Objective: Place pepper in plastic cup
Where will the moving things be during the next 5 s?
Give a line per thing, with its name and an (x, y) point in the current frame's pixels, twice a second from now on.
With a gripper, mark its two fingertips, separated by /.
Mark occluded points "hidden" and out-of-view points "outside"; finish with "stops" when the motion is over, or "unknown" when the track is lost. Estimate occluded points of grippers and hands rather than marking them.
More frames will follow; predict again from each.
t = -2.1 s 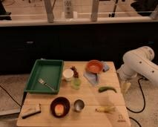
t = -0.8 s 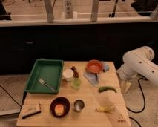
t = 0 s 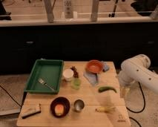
robot's right gripper: (123, 97)/(117, 79) (122, 99)/(116, 81) (122, 100)/(115, 83) (122, 102)/(114, 85) (121, 102)/(112, 86) (120, 101)/(111, 86) (120, 100)/(110, 85) (120, 100)/(110, 86) (121, 100)/(111, 86) stops

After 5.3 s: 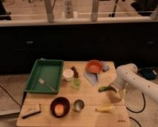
green pepper: (107, 89) (107, 89) (107, 89) (107, 89) (108, 88) (108, 88) (107, 87) (105, 87) (103, 86) (102, 85) (100, 84)
robot's right gripper: (122, 99)/(110, 86) (122, 98)/(110, 86) (120, 97)/(108, 85) (115, 95)/(104, 84) (111, 92)/(106, 87) (109, 90)/(109, 89) (112, 83)/(112, 82) (114, 82)/(113, 81) (115, 83)/(112, 80) (113, 83)/(111, 81) (111, 83)/(109, 82)

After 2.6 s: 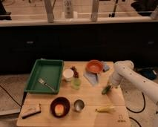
green pepper: (108, 88) (107, 87) (105, 86) (103, 86) (101, 85) (99, 84) (98, 84) (96, 83) (94, 82) (92, 81) (91, 81)
robot's right gripper: (110, 89)/(109, 88) (113, 82)/(113, 81) (114, 83)/(113, 82) (114, 83)/(112, 81) (113, 83)/(111, 82) (111, 83)/(109, 82) (109, 84)/(107, 82) (106, 83)/(105, 82) (100, 82)/(99, 81) (96, 80)/(95, 79) (92, 79)/(91, 79)

